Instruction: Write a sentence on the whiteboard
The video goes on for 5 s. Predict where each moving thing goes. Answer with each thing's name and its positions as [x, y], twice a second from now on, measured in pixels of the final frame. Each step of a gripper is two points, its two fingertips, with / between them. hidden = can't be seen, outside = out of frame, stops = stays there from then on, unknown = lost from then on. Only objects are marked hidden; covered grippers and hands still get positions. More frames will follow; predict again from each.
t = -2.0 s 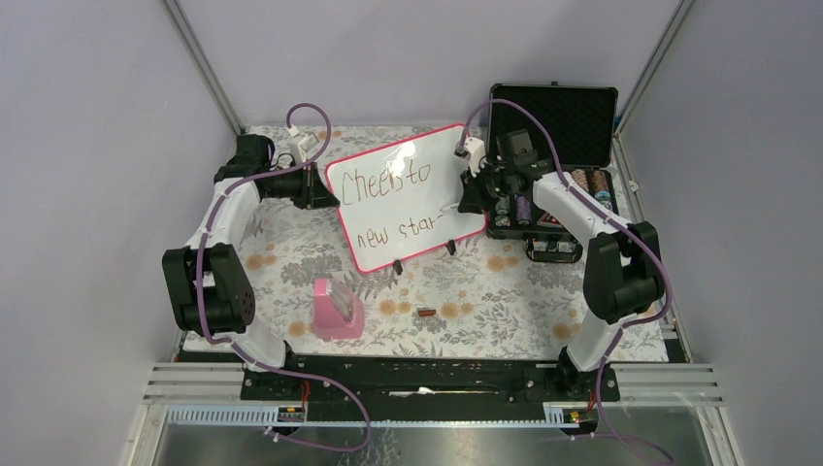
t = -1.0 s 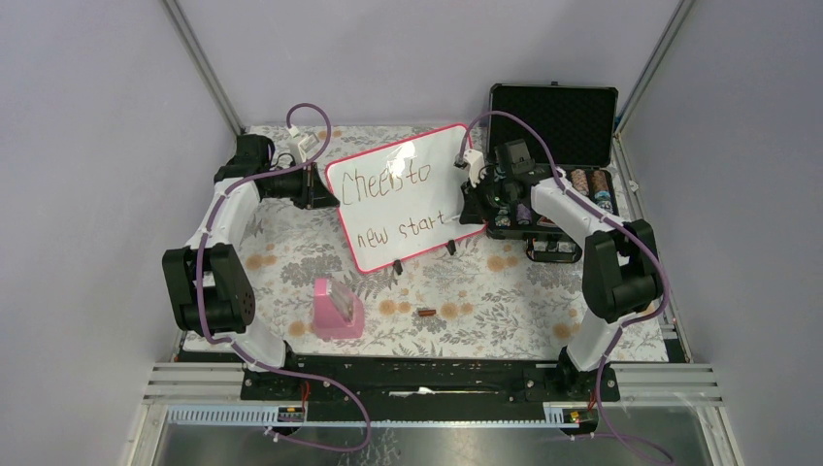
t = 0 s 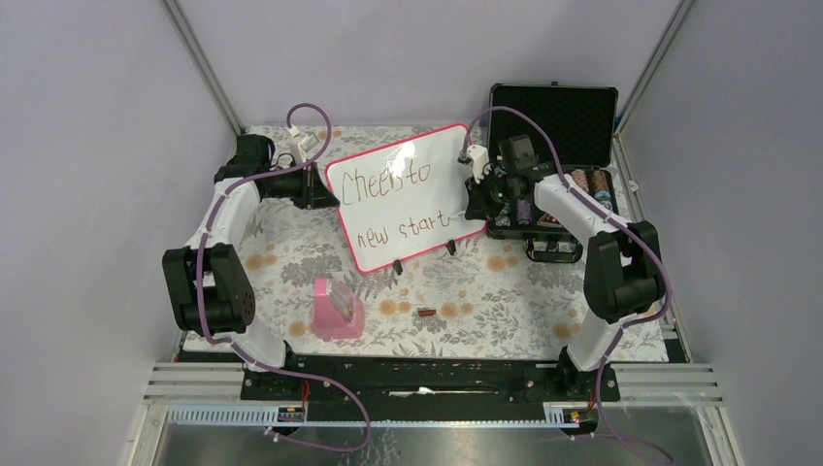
white marker pen: [468, 210] [475, 202] [482, 199] [481, 200] [478, 202] [473, 201] [467, 203] [469, 208] [475, 207] [477, 211] [472, 215]
robot's right gripper: [468, 215]/[469, 214] [471, 207]/[472, 206] [481, 204]/[482, 203] [479, 205]/[480, 204] [477, 209]/[478, 208] [471, 205]/[472, 204] [466, 208]/[467, 207] [469, 213]/[469, 212] [475, 213]/[476, 212] [477, 217]/[478, 216] [471, 219]/[472, 218]

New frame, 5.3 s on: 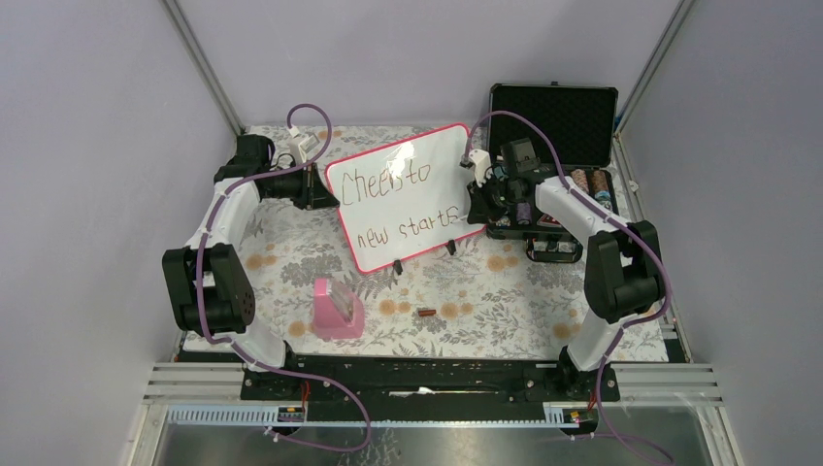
white marker pen: [469, 215] [481, 210] [482, 211] [482, 210] [483, 211] [480, 203] [478, 200] [488, 218] [501, 224] stops
robot's left gripper: [339, 202]/[340, 203] [339, 202]/[340, 203] [339, 202]/[340, 203] [339, 202]/[340, 203] [339, 202]/[340, 203] [338, 202]/[340, 203] [326, 176]/[338, 184] [355, 187]/[366, 209] [426, 295]/[425, 313] [429, 311]/[430, 322] [426, 309]/[427, 318]
robot's right gripper: [469, 220]/[470, 219] [478, 215]/[479, 214] [480, 217]/[481, 216] [480, 215]/[481, 214] [482, 216]/[483, 215] [480, 216]/[481, 215] [474, 200]/[475, 198] [484, 224]/[485, 223] [500, 230]/[501, 229] stops

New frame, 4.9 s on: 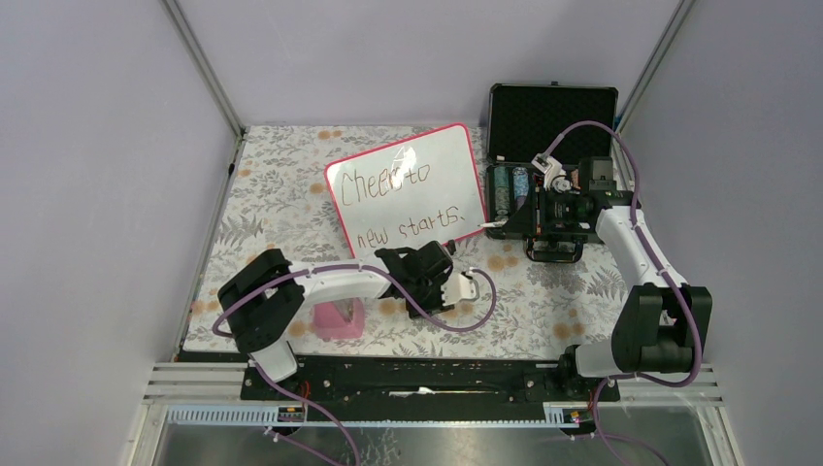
white marker pen: [504, 223] [504, 224] [500, 229] [487, 243] [474, 257] [469, 260] [466, 261] stops
small brown marker cap: hidden hidden hidden [426, 257] [426, 266] [427, 270] stops
robot's left gripper: [427, 307]/[428, 316] [427, 312]/[427, 316] [417, 300]/[417, 304] [422, 257]/[423, 261] [420, 267]/[420, 271] [423, 273]/[423, 277] [423, 273]/[423, 277] [424, 273]/[424, 277] [425, 275]/[426, 279] [426, 279]/[426, 283] [421, 281]/[421, 285]
robot's right gripper: [503, 228]/[504, 228] [503, 228]/[504, 228] [502, 231]/[502, 230] [477, 256]/[477, 256] [470, 263]/[470, 263] [466, 266]/[466, 265] stops

